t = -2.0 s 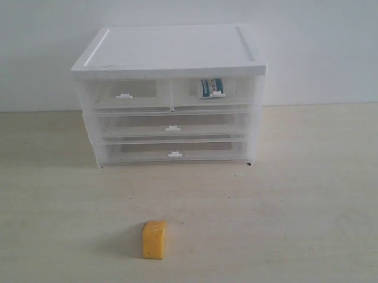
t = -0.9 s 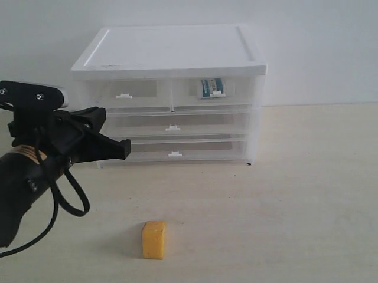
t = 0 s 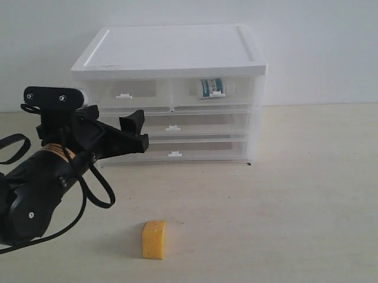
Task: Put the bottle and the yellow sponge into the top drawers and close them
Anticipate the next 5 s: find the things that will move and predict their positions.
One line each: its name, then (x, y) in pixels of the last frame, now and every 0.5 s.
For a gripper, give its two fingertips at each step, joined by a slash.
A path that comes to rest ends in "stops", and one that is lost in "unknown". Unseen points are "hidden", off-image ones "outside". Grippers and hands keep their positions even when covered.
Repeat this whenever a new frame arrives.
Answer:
small clear plastic drawer: (127, 93) (127, 93) (127, 93) (127, 93) (127, 93) (127, 93) (127, 93) (125, 95) (119, 102) (116, 108) (114, 114)
robot's left gripper: (99, 112)/(141, 115) (95, 102)/(138, 104) (100, 100)/(141, 100) (100, 94)/(141, 94) (97, 103)/(138, 103) (102, 89)/(143, 91) (113, 95)/(130, 96) (111, 97)/(129, 98) (105, 111)/(124, 112) (100, 126)/(121, 127) (97, 131)/(121, 132)

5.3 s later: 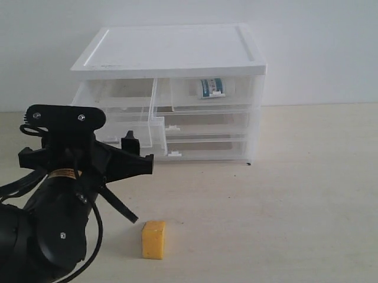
robot's left gripper: (81, 136)/(130, 137) (76, 160)/(128, 164) (117, 179)/(164, 205) outside outside (135, 219)/(183, 263) (126, 224)/(179, 241) (128, 236)/(178, 251) (129, 235)/(178, 249) (136, 234)/(186, 247) (135, 237)/(182, 251)

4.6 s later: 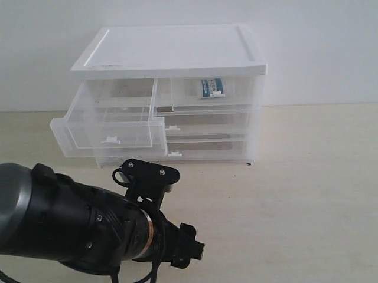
yellow sponge wedge: hidden hidden hidden hidden (170, 221) (170, 247) (169, 235) (155, 190) (135, 148) (114, 106) (113, 94)
robot's left gripper: (138, 235)/(187, 248) (135, 237)/(182, 251) (136, 232)/(181, 244) (134, 239)/(180, 251) (147, 234)/(168, 241) (158, 224)/(175, 245) (169, 238)/(178, 272) (131, 145)/(135, 178) (75, 93)/(73, 121) (96, 80)/(95, 100) (111, 90)/(110, 107)

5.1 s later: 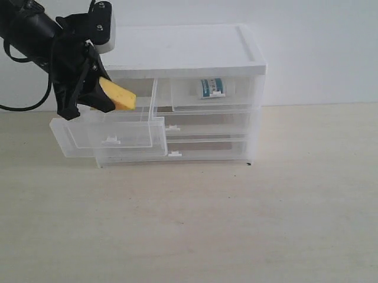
yellow sponge wedge: (116, 96) (119, 93) (120, 109) (120, 109) (120, 109) (120, 109) (120, 109) (120, 109) (123, 103) (124, 97) (126, 90)
small clear plastic drawer: (112, 118) (112, 118) (112, 118) (112, 118) (112, 118) (112, 118) (112, 118) (112, 118) (116, 113) (118, 107) (120, 101)
robot's left gripper: (112, 89)/(112, 106) (115, 88)/(117, 105) (117, 86)/(120, 110) (109, 52)/(115, 81) (89, 78)/(89, 81) (96, 86)/(89, 115) (104, 108)/(97, 133) (107, 121)/(101, 143) (107, 126)/(107, 129) (111, 106)/(110, 109) (113, 99)/(113, 101)

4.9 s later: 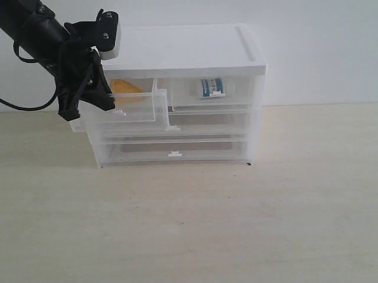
yellow sponge wedge: (125, 91) (127, 88) (127, 88) (128, 87) (132, 81) stops
small clear plastic drawer: (120, 102) (122, 98) (122, 98) (123, 97) (127, 93) stops
robot's left gripper: (112, 101)/(111, 104) (114, 88)/(114, 101) (101, 62)/(102, 90) (111, 105)/(111, 107) (126, 89)/(127, 91) (103, 61)/(104, 63) (16, 29)/(18, 29) outside outside outside outside

